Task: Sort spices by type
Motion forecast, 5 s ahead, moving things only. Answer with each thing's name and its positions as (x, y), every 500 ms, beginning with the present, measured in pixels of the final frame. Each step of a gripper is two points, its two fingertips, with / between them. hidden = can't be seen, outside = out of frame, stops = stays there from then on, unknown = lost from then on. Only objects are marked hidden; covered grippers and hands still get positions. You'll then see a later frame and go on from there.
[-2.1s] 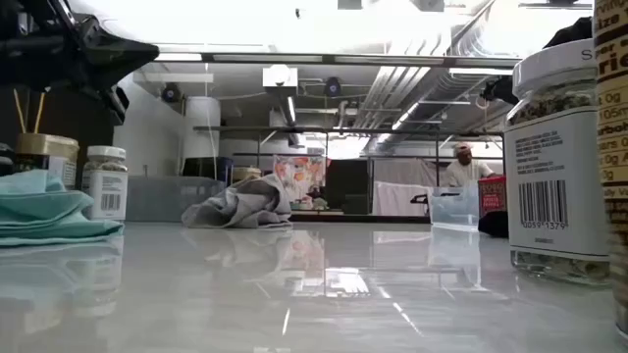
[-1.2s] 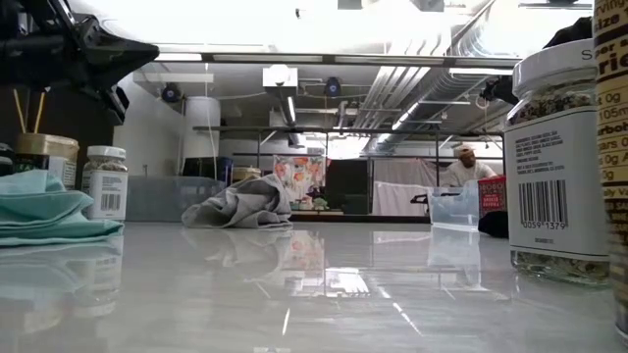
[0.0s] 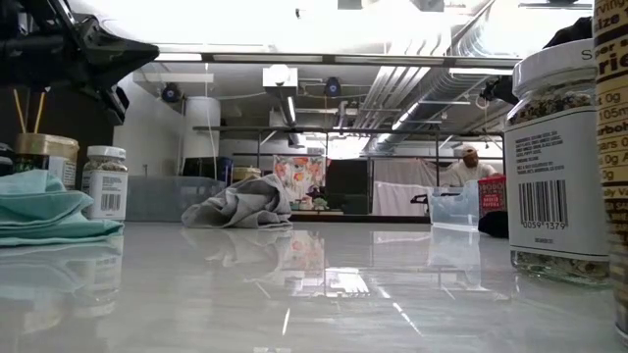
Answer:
robot's left gripper: (160, 54)/(160, 54) (160, 54)/(160, 54) (160, 54)/(160, 54) (160, 54)/(160, 54) (160, 54)/(160, 54) (161, 34)/(161, 34) (191, 44)/(193, 37) (107, 112)/(126, 104) (102, 140)/(122, 140) (104, 157)/(123, 160) (101, 165)/(117, 171)

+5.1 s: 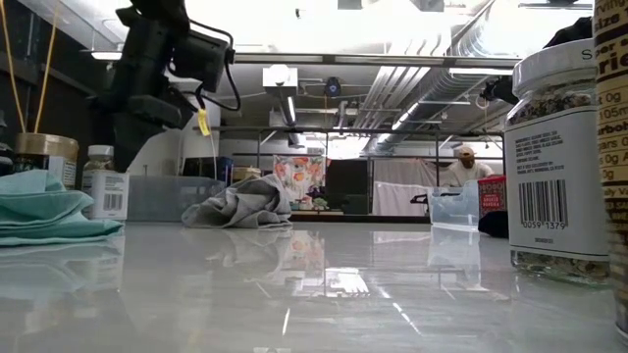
glass seasoning jar with white lid: (105, 184) (123, 177) (139, 171) (153, 167) (157, 171) (156, 179) (155, 188) (154, 191) (153, 191) stops
robot's left gripper: (100, 165)/(117, 171) (73, 182)/(83, 186) (160, 133)/(169, 132) (153, 135)/(164, 137) (133, 172)/(146, 176) (136, 176)/(151, 181) (136, 172)/(155, 176) (182, 145)/(195, 145) (164, 178)/(164, 178) stops

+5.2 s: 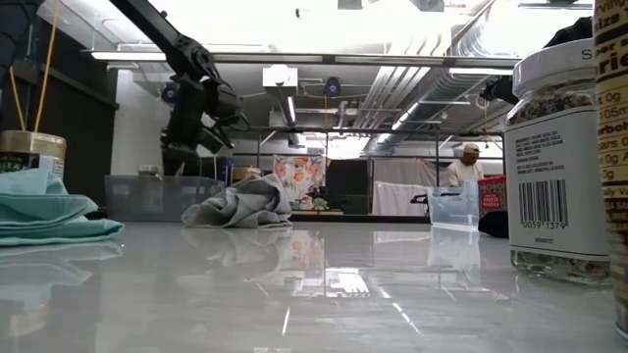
glass seasoning jar with white lid: (563, 164) (563, 164) (563, 164) (563, 164) (563, 164) (563, 164) (563, 164) (565, 163) (549, 147) (462, 71) (443, 101)
robot's left gripper: (168, 179)/(168, 179) (201, 159)/(201, 159) (221, 93)/(221, 93) outside outside (219, 9)/outside (203, 34)/(197, 3) (203, 34)/(198, 3) (203, 34)/(198, 3) (212, 32)/(208, 7) (248, 58)/(252, 39)
robot's right gripper: (494, 93)/(494, 93) (494, 93)/(494, 93) (494, 93)/(494, 93) (483, 84)/(483, 84) (472, 20)/(472, 20) outside outside/(595, 26) (526, 85)/outside (532, 169)/outside (441, 68)/(483, 81) (428, 109)/(446, 109)

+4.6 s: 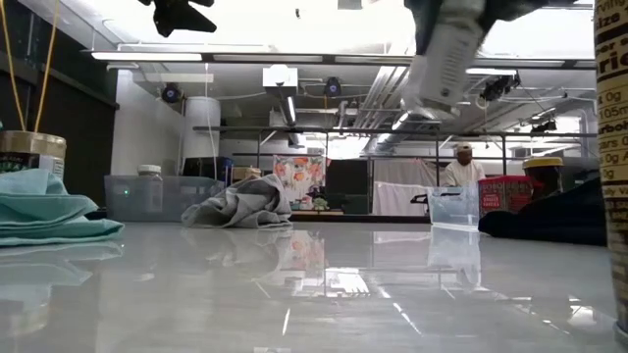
glass seasoning jar with white lid: (444, 56) (443, 112) (461, 166) (473, 173) (478, 181) (479, 191) (483, 198) stops
robot's left gripper: (217, 31)/(215, 8) (257, 67)/(263, 49) (264, 78)/(277, 60) (253, 76)/(264, 61) (253, 77)/(264, 63) (251, 79)/(263, 64) (251, 79)/(263, 64) (251, 80)/(263, 64) (248, 83)/(259, 70) (236, 59)/(240, 42) (247, 90)/(250, 73)
robot's right gripper: (422, 59)/(456, 70) (434, 121)/(451, 121) (455, 166)/(469, 164) (470, 175)/(486, 172) (480, 174)/(497, 169) (478, 188)/(495, 184) (476, 198)/(493, 195) (468, 194)/(494, 191) (438, 154)/(461, 155) (388, 104)/(406, 114) (466, 99)/(497, 104)

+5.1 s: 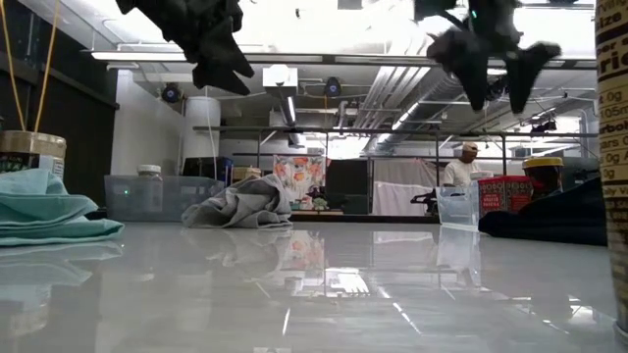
red smoked paprika tin: (505, 203) (505, 203) (505, 203) (487, 195) hidden hidden hidden hidden hidden hidden hidden
robot's left gripper: (248, 95)/(252, 78) (249, 95)/(257, 76) (248, 96)/(257, 76) (247, 97)/(254, 78) (243, 101)/(252, 83) (240, 103)/(247, 85) (241, 101)/(244, 83) (240, 102)/(245, 84) (240, 103)/(245, 87) (240, 103)/(246, 85) (258, 87)/(267, 75)
robot's right gripper: (479, 116)/(516, 118) (469, 168)/(500, 164) (480, 189)/(511, 183) (480, 203)/(504, 198) (398, 92)/(412, 103) outside outside outside outside outside (462, 15)/(509, 38)

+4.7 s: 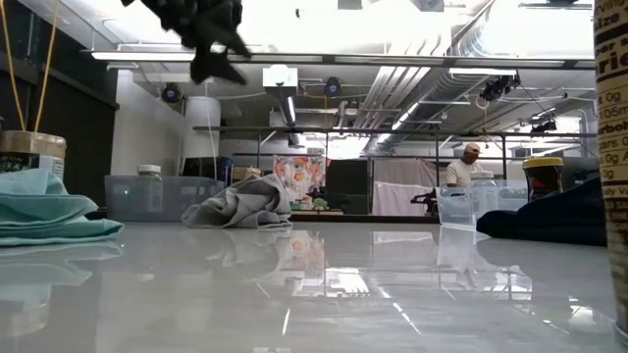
red smoked paprika tin: hidden hidden hidden hidden hidden (335, 201) (353, 200) (354, 200) (353, 200) (359, 167) (549, 65)
robot's left gripper: (246, 84)/(250, 61) (262, 131)/(271, 129) (277, 164)/(277, 164) (274, 181)/(274, 181) (295, 180)/(295, 180) (337, 171)/(337, 171) (371, 101)/(371, 101) outside outside outside outside
robot's right gripper: outside/(618, 14) (431, 16)/(473, 42) (424, 13)/(465, 40) (425, 14)/(465, 40) (425, 14)/(464, 40) (427, 14)/(464, 41) outside/(465, 24) (363, 74)/(385, 94) (348, 176)/(365, 186) (353, 176)/(366, 180) (530, 31)/(550, 53)

